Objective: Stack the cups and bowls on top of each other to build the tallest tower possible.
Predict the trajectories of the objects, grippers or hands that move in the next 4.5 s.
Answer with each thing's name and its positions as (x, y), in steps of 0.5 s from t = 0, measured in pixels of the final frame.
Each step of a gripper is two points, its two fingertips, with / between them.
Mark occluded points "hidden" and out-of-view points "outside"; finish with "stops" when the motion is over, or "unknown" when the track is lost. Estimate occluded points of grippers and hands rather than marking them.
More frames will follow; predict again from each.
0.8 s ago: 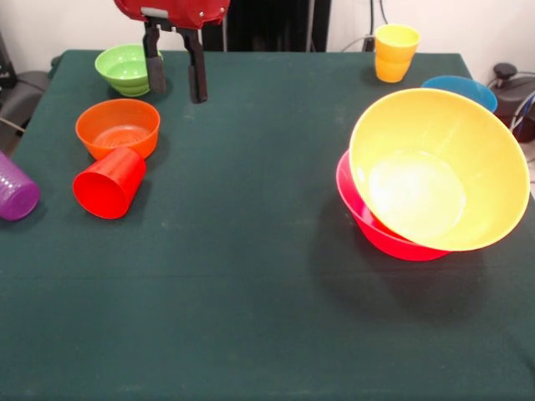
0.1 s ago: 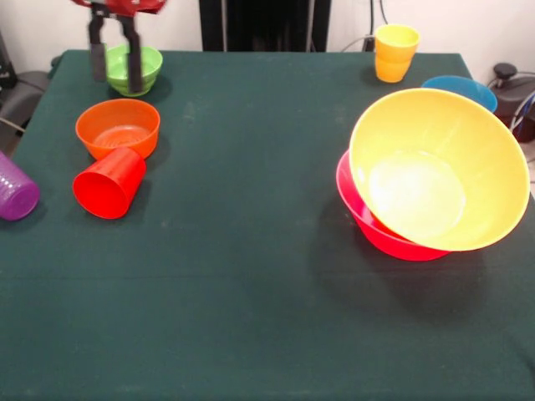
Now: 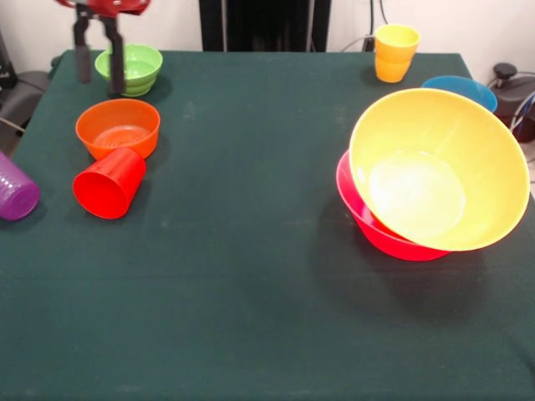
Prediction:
gripper: (116, 91)/(92, 82) (83, 120)/(63, 111) (116, 134)/(94, 124) (156, 126)/(133, 116) (163, 117)/(141, 107) (167, 125)/(145, 115) (173, 146)/(153, 136) (156, 154)/(138, 144) (145, 155)/(128, 144) (145, 155)/(128, 144)

